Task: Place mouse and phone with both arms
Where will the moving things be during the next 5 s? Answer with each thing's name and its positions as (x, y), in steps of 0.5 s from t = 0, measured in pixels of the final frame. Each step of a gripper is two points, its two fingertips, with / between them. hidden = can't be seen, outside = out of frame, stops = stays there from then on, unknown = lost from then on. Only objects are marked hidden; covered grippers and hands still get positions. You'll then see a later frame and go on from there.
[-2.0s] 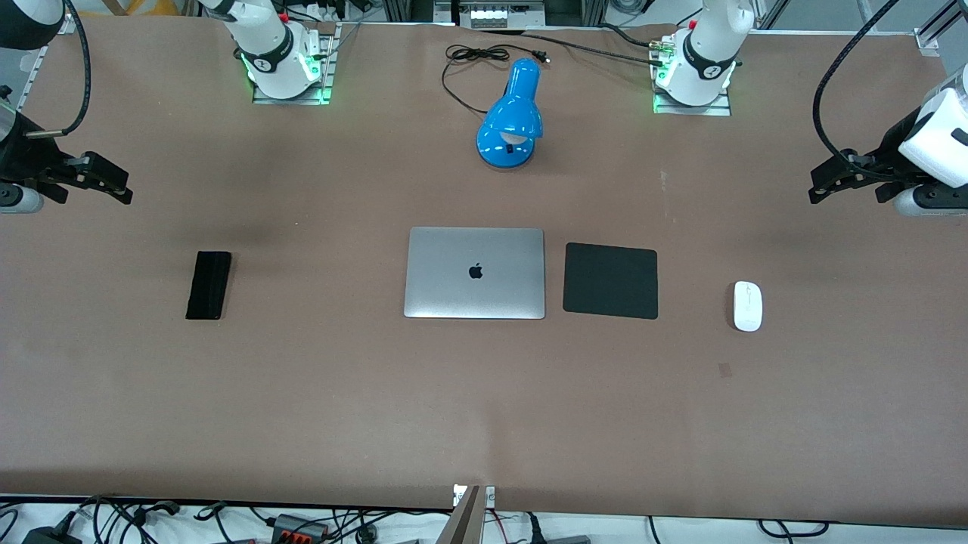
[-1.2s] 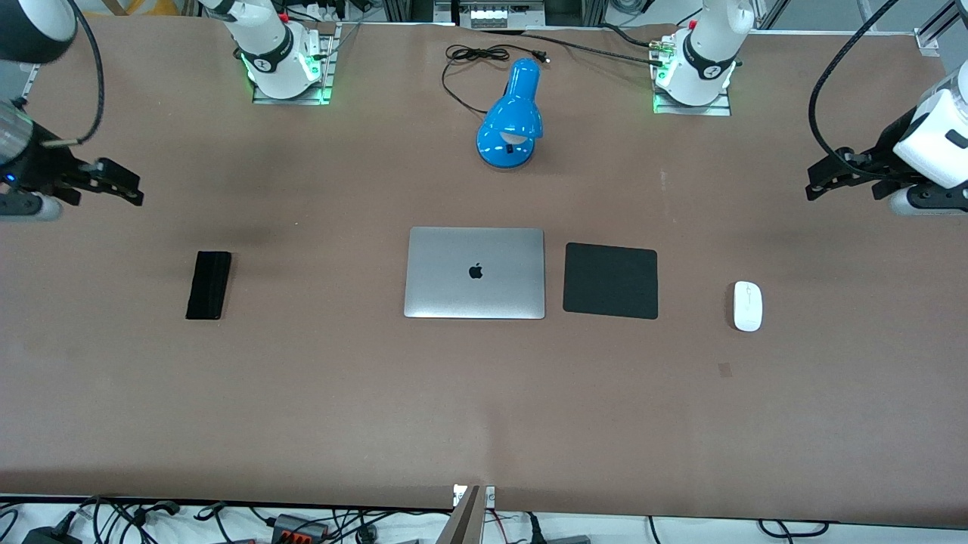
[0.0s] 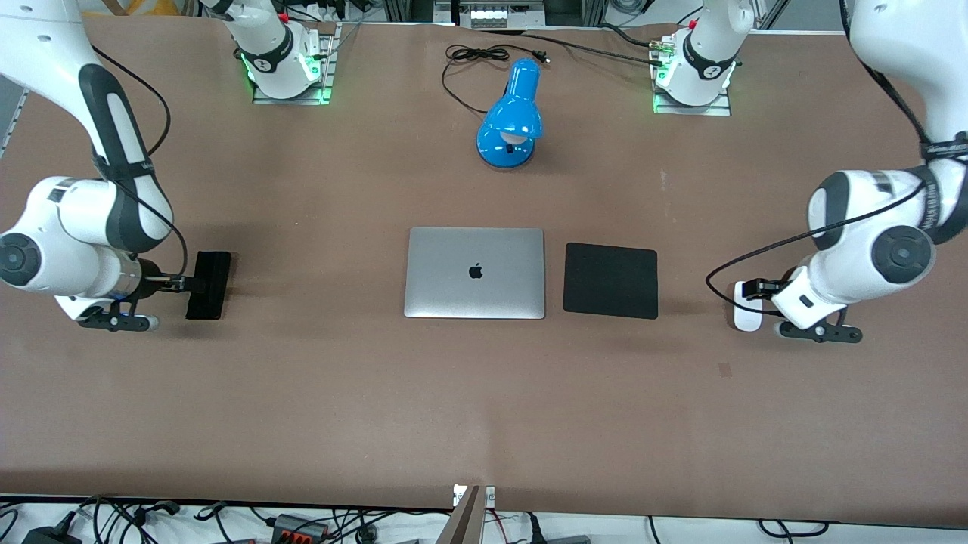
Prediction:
black smartphone: (209, 286) (209, 286) (209, 286) (209, 286) (209, 286) (209, 286) (209, 286) (233, 286) (270, 287) (323, 284) (364, 279)
white computer mouse: (747, 305) (747, 305) (747, 305) (746, 305) (741, 299) (676, 286) (626, 281) stops
robot's left gripper: (749, 296)/(796, 299) (732, 301)/(773, 305) (722, 307)/(762, 312) (726, 310)/(753, 313) (731, 304)/(758, 309) (659, 285)/(687, 285) (604, 281)/(630, 279) (606, 284)/(631, 283) (600, 286)/(637, 284) (621, 292)/(663, 291) (689, 279)/(741, 286)
robot's right gripper: (159, 284)/(200, 287) (175, 281)/(213, 285) (179, 279)/(217, 283) (184, 279)/(221, 283) (186, 280)/(223, 284) (188, 281)/(225, 284) (192, 281)/(226, 284) (194, 283)/(224, 285) (219, 291)/(252, 289) (312, 283)/(345, 284) (348, 277)/(379, 279)

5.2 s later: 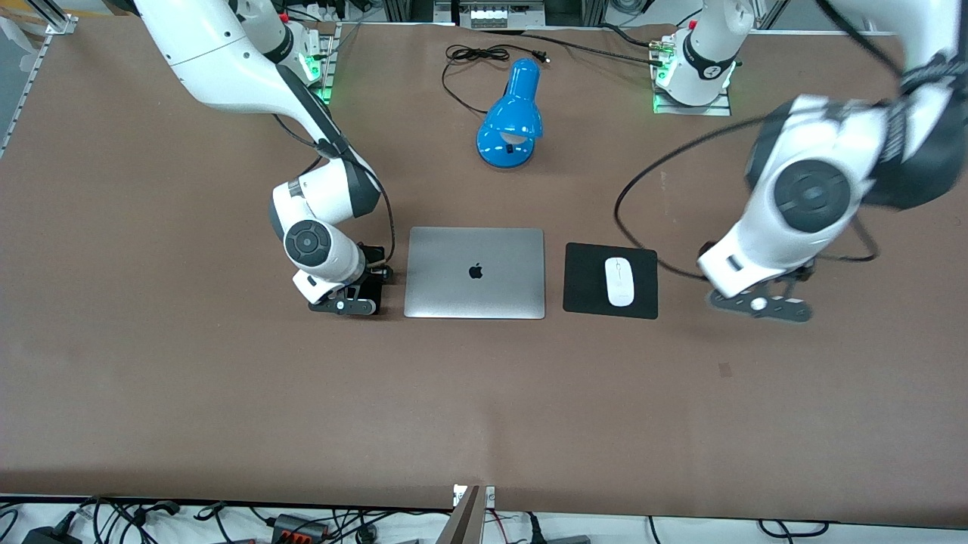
robot's left gripper: (715, 267)/(772, 276) (766, 239)/(819, 244) (792, 222)/(851, 225) (792, 198)/(850, 201) (789, 183)/(847, 186) (799, 185)/(860, 188) stops
robot's right gripper: (349, 277)/(379, 279) (349, 274)/(383, 276) (322, 285)/(365, 287) (227, 286)/(278, 285) (106, 272)/(166, 275) (38, 249)/(102, 249) (55, 219)/(117, 219) (66, 200)/(126, 200) stops

